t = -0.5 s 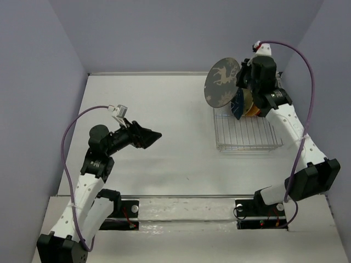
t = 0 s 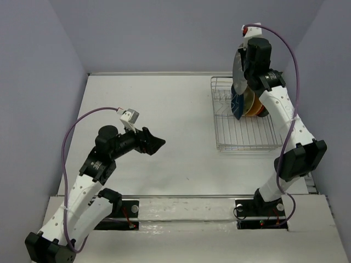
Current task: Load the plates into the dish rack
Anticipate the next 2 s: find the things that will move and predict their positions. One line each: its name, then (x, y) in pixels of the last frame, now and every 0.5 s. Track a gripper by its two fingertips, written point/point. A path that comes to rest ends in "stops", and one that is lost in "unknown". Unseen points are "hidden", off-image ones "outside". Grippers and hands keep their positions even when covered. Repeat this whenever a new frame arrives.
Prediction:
grey plate with deer pattern: (240, 70) (235, 80) (230, 95) stops
robot's right gripper: (254, 57)/(254, 57) (244, 65)/(244, 65) (239, 79)/(239, 79) (235, 87)/(246, 86) (236, 84)/(257, 87)

